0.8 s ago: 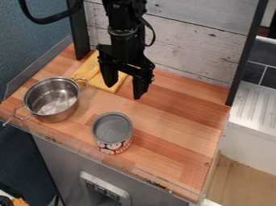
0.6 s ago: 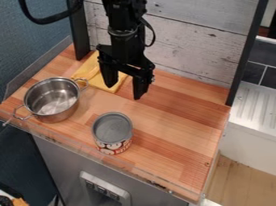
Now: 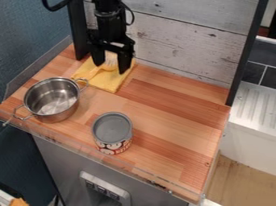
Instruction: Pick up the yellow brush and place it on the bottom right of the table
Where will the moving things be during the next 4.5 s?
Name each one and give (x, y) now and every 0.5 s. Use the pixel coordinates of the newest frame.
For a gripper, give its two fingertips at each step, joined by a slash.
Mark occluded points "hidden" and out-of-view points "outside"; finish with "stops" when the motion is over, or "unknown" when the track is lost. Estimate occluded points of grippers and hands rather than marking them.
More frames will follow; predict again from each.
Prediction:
yellow brush: (99, 69) (99, 69) (99, 69) (99, 69) (102, 63) (127, 62) (154, 90) (173, 113) (183, 136) (179, 149)
black robot gripper: (98, 65)/(122, 74) (88, 58)/(109, 66) (88, 63)/(107, 72) (89, 69)/(104, 76) (94, 65)/(103, 71) (119, 64)/(131, 70) (144, 94)/(157, 99) (164, 117)/(178, 124) (173, 140)/(188, 148) (169, 153)/(184, 162)

